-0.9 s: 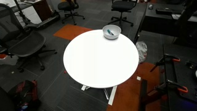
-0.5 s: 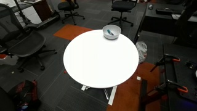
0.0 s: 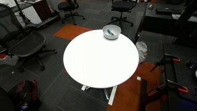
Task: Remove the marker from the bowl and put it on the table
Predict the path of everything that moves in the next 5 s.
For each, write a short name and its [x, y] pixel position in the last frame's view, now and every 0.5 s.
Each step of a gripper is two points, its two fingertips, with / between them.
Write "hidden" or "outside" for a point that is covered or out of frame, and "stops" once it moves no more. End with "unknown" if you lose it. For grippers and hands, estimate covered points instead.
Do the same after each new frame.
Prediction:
gripper: [178, 24]/[194, 36] [171, 14]/[179, 20] [149, 3]/[147, 3] [134, 2]/[127, 4] [126, 4]/[117, 5] [121, 9]/[112, 11] [118, 15]/[110, 17] [116, 19]/[109, 22] [116, 24]/[108, 27] [115, 28]/[108, 31] [114, 29]/[107, 33]

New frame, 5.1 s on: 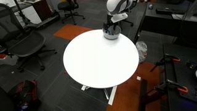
teal marker: [111, 33] [111, 33] [111, 33] [111, 30] [110, 28] [110, 25] [107, 29] [106, 35] [105, 39] [105, 43] [106, 45]
gripper: [114, 30]/[107, 33] [113, 32]/[108, 35] [111, 33]/[110, 34] [110, 32]/[109, 32] [109, 26]/[108, 27] [109, 23]/[107, 24] [105, 28]/[104, 28] [105, 33]/[103, 34] [104, 39]/[102, 39] [104, 42]/[102, 43] [105, 41]/[99, 44]

